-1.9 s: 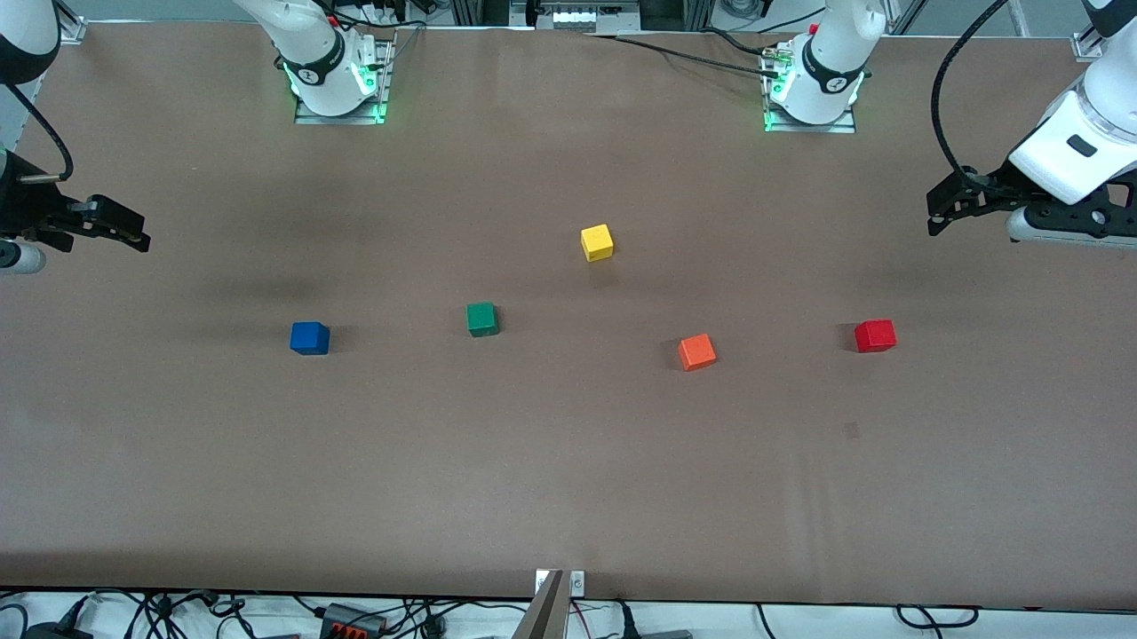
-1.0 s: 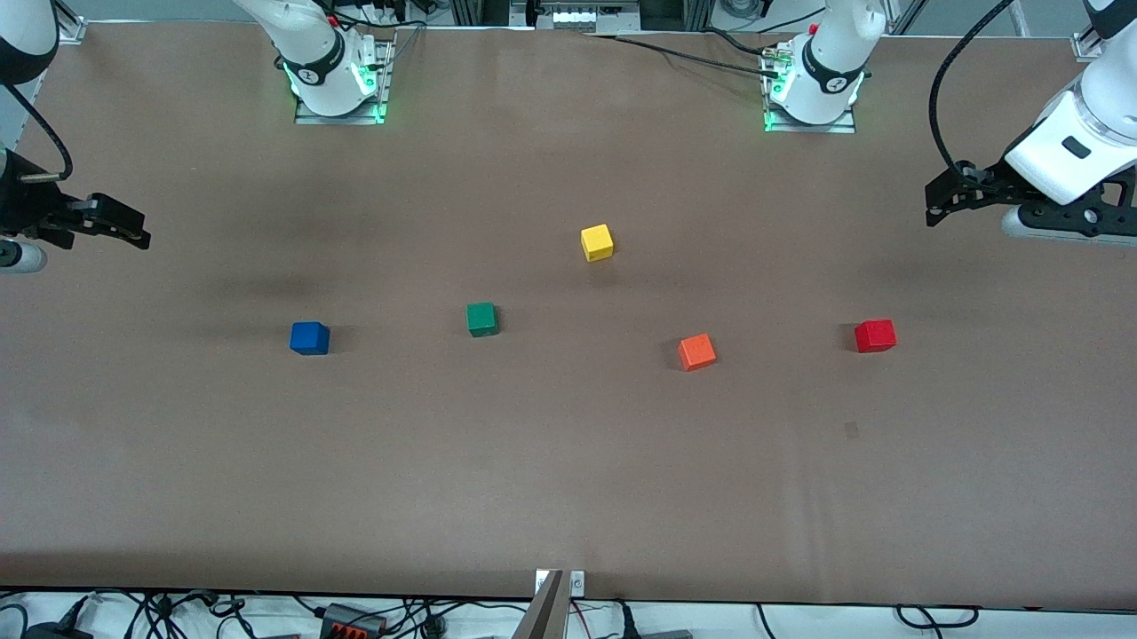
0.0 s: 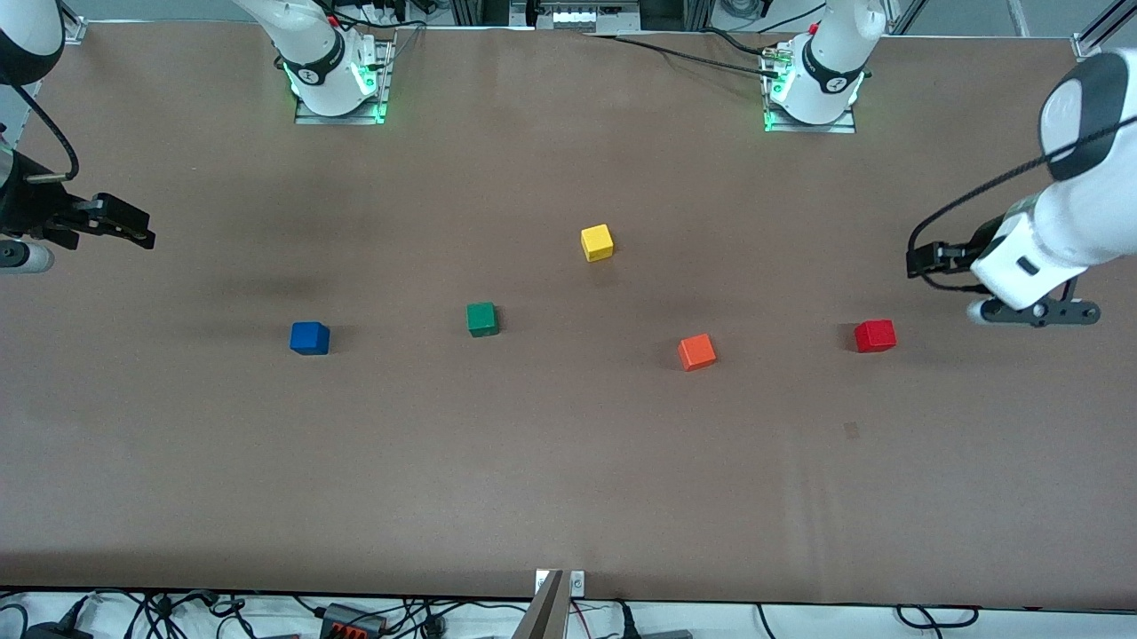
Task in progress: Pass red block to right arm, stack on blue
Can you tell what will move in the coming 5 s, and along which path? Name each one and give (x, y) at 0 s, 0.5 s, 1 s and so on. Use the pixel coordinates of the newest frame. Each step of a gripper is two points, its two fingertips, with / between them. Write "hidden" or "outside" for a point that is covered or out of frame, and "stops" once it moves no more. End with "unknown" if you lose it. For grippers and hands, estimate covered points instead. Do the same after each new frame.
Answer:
red block: (874, 335) (874, 335) (874, 335) (874, 335) (874, 335) (879, 335) (895, 337) (826, 318) (718, 298) (609, 279) (571, 275)
robot's left gripper: (912, 271)/(975, 272) (906, 315)/(964, 314) (880, 336)/(930, 335) (857, 331)/(904, 332) (854, 332)/(894, 334) (865, 332)/(892, 334) (885, 326)/(914, 339) (819, 298)/(837, 325) (718, 255)/(721, 291) (610, 265)/(609, 302) (548, 271)/(552, 308)
robot's right gripper: (80, 243)/(149, 243) (80, 243)/(149, 243) (85, 243)/(154, 243) (87, 243)/(156, 242) (98, 247)/(166, 246) (113, 252)/(180, 249) (178, 266)/(237, 260) (284, 280)/(323, 275) (339, 286)/(353, 285) (364, 297)/(352, 300) (408, 286)/(397, 283)

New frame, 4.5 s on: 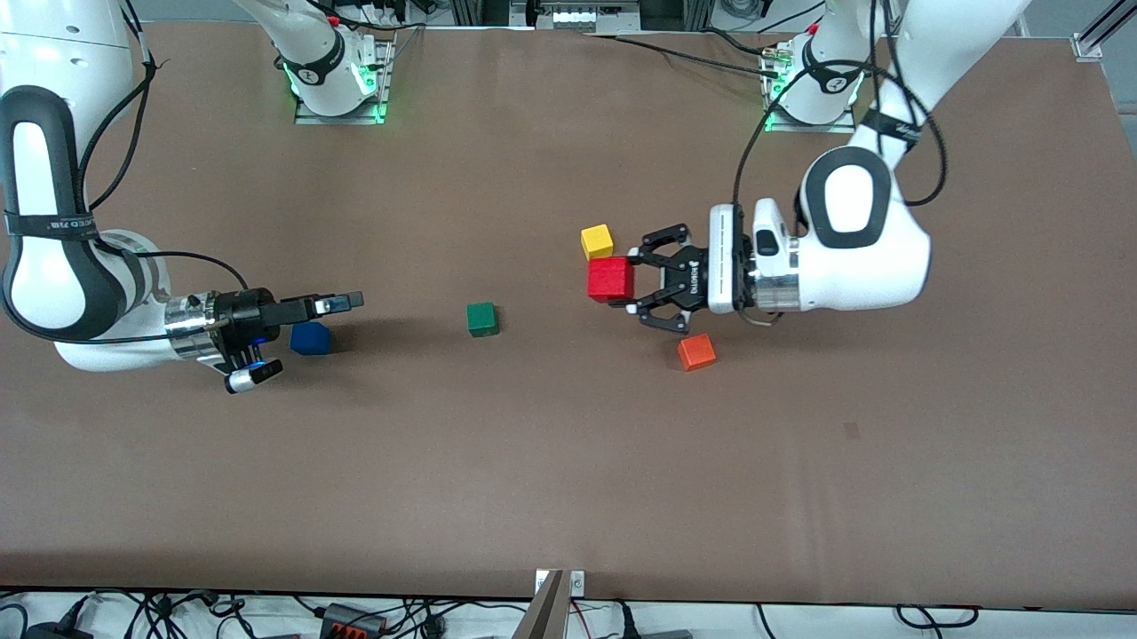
red block: (609, 279) (571, 275) (532, 272) (510, 270) (511, 271) (512, 273) (513, 275) (516, 278) (516, 281) (473, 291) (397, 305)
robot's left gripper: (610, 265)/(609, 302) (548, 271)/(552, 308) (522, 265)/(526, 301) (509, 258)/(514, 293) (509, 259)/(514, 295) (510, 261)/(515, 297) (512, 263)/(517, 299) (512, 263)/(518, 301) (524, 258)/(536, 320) (552, 265)/(561, 329) (621, 273)/(619, 334)
robot's right gripper: (364, 297)/(352, 300) (408, 286)/(397, 283) (452, 282)/(441, 281) (487, 283)/(480, 284) (504, 273)/(500, 274) (512, 269)/(510, 269) (519, 268)/(517, 267) (520, 268)/(517, 268) (520, 268)/(518, 268) (481, 281)/(484, 279) (385, 295)/(401, 290)

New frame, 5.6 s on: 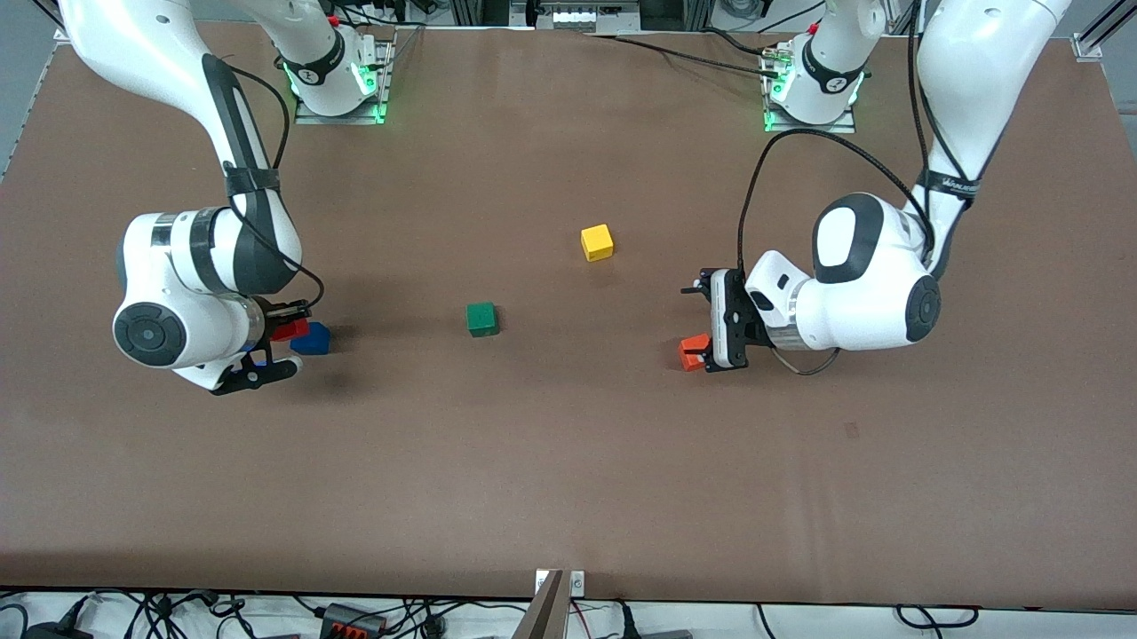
robot's left gripper: (685, 293)/(688, 348) (763, 287)/(776, 344) (845, 278)/(884, 330) (883, 264)/(953, 284) (928, 250)/(1000, 261) stops
robot's right gripper: (268, 319)/(298, 312) (272, 323)/(302, 320) (278, 319)/(307, 319) (279, 316)/(308, 316) (279, 317)/(308, 317) (279, 318)/(308, 317) (279, 323)/(308, 323) (281, 323)/(310, 323) (271, 325)/(314, 325) (223, 313)/(280, 315) (150, 309)/(218, 313)

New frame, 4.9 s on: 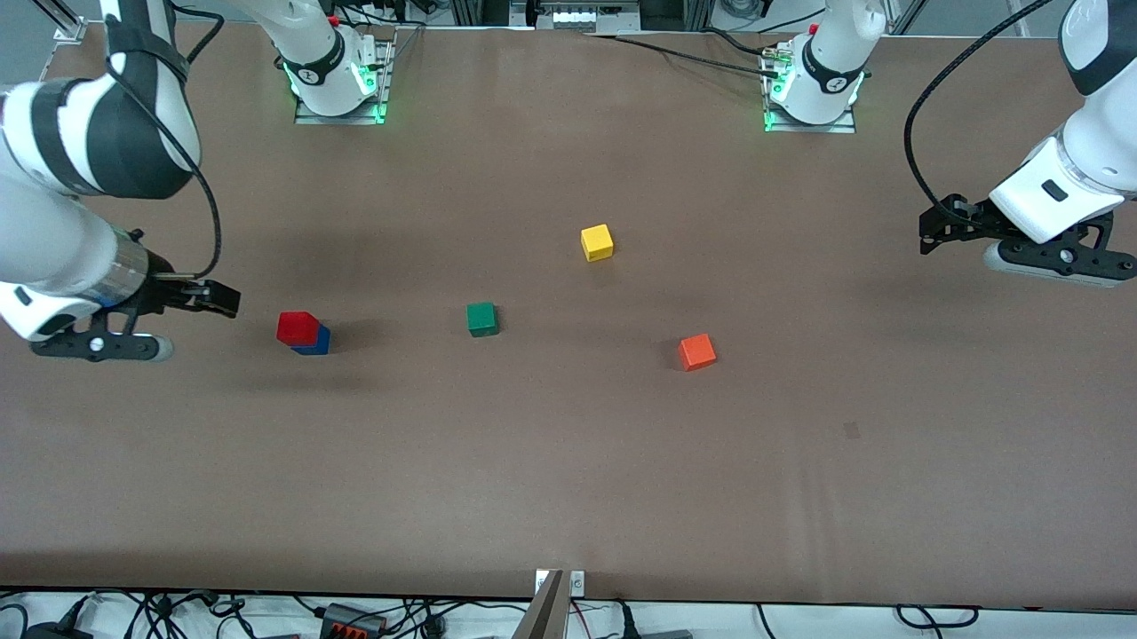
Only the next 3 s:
robot's right gripper: (167, 307)/(232, 311) (119, 306)/(189, 313) (42, 286)/(113, 296) (38, 273)/(108, 280) (59, 240)/(128, 247) stops

